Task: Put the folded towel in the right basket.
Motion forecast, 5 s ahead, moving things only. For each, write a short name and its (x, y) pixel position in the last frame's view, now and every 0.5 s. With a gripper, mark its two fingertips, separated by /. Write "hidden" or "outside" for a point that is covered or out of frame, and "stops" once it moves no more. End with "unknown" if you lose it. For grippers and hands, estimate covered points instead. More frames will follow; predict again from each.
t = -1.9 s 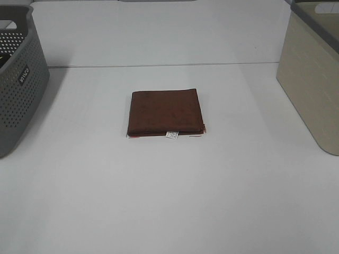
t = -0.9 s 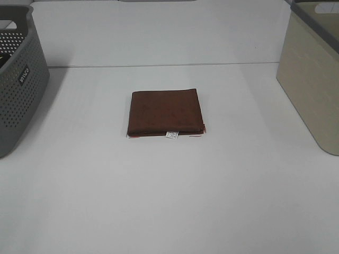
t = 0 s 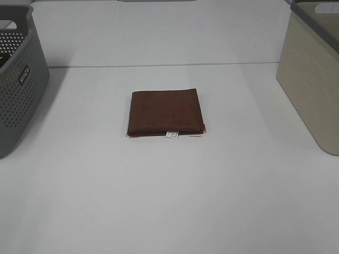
folded brown towel: (165, 113) (165, 113) (165, 113) (165, 113) (165, 113) (165, 113) (165, 113) (165, 113) (163, 113) (161, 113) (158, 113)
black robot gripper: outside outside outside outside outside outside outside (209, 76)/(234, 84) (200, 86)/(219, 92) (188, 98)/(199, 103) (177, 111)/(180, 114)

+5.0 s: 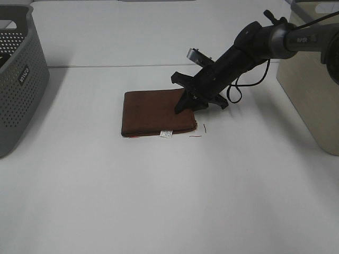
folded brown towel: (158, 113) (181, 80) (229, 33) (298, 5) hidden hidden hidden hidden hidden hidden hidden
black robot gripper: (177, 111)/(180, 114) (184, 68)/(187, 70) outside outside outside outside outside outside outside outside outside

